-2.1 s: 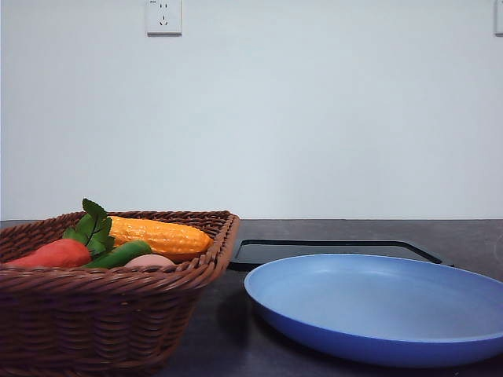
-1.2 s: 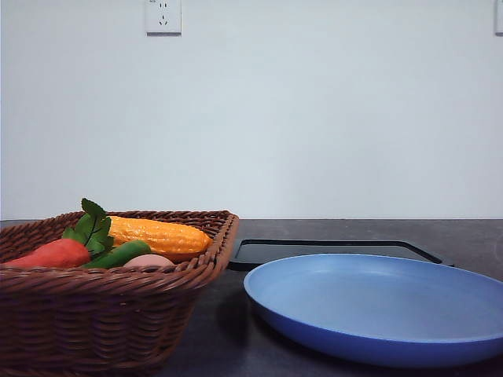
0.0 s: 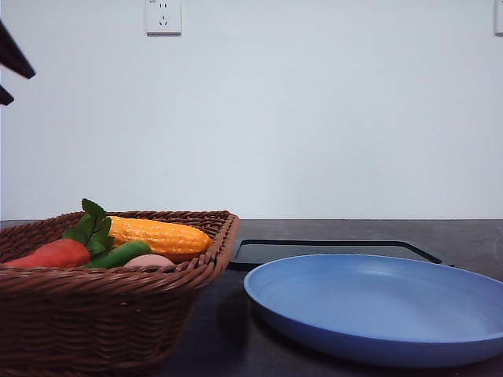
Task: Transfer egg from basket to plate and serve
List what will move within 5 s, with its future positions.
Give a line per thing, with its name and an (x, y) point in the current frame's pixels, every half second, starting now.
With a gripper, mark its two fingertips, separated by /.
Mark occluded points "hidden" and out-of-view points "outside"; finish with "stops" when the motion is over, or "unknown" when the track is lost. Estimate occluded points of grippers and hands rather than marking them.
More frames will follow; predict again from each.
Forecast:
brown egg: (149, 274) (149, 274) (149, 274) (149, 274) (149, 274) (149, 274) (143, 274) (126, 272) (162, 163) (252, 53) (286, 58)
blue plate: (385, 309) (385, 309) (386, 307) (387, 297) (386, 279) (386, 282) (386, 283) (386, 283) (414, 267) (390, 186) (365, 160)
robot's left gripper: (8, 100)/(29, 72) (8, 100)/(30, 72) (11, 97)/(32, 67) (50, 95)/(79, 40) (99, 223)/(147, 195) (128, 292)/(178, 276) (136, 317)/(179, 306) (141, 316)/(171, 309) (171, 163)/(196, 153) (267, 50)/(291, 30) (343, 114)/(375, 96)
robot's right gripper: outside (466, 275)/(498, 293) (462, 306)/(462, 306) (474, 267)/(474, 267) (474, 254)/(474, 254) (477, 256)/(477, 256) (477, 256)/(477, 256) (477, 256)/(477, 256) outside (472, 150)/(472, 150) (436, 174)/(436, 174)

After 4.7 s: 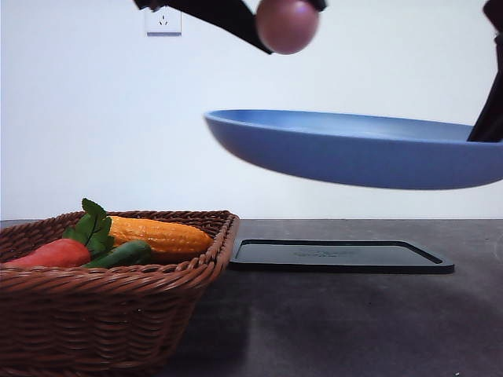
brown egg: (287, 24) (286, 75) (284, 125) (308, 156) (340, 167) (324, 191) (296, 220) (284, 232) stops
blue plate: (371, 149) (362, 165) (353, 181) (346, 185) (332, 182) (317, 200) (330, 230) (336, 243) stops
robot's left gripper: (296, 34)/(323, 11) (346, 142)/(379, 128) (328, 165)/(381, 147) (214, 26)/outside outside outside outside outside outside (89, 4)/(89, 4) (43, 59)/(43, 59)
robot's right gripper: (461, 156)/(461, 156) (434, 174)/(434, 174) (436, 177)/(436, 177) (438, 211)/(438, 211) (406, 182)/(406, 182) (374, 204)/(374, 204) (388, 242)/(388, 242) (389, 241)/(407, 251) (429, 144)/(430, 144) (411, 32)/(411, 32) (436, 81)/(436, 81)

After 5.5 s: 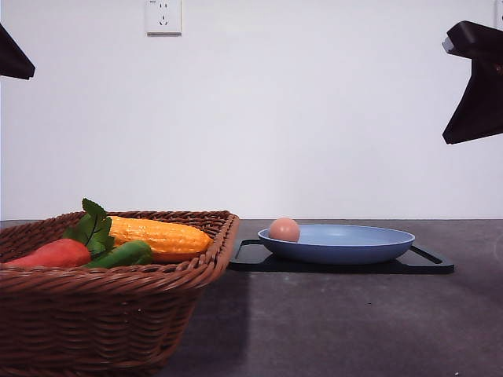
robot's left gripper: (28, 68)/(28, 68) (19, 45)/(19, 45) outside outside outside stops
robot's right gripper: (439, 133)/(439, 133) (438, 130)/(438, 130) (436, 125)/(436, 125) (435, 125)/(435, 125) (435, 125)/(435, 125) (435, 125)/(435, 125) outside outside outside stops

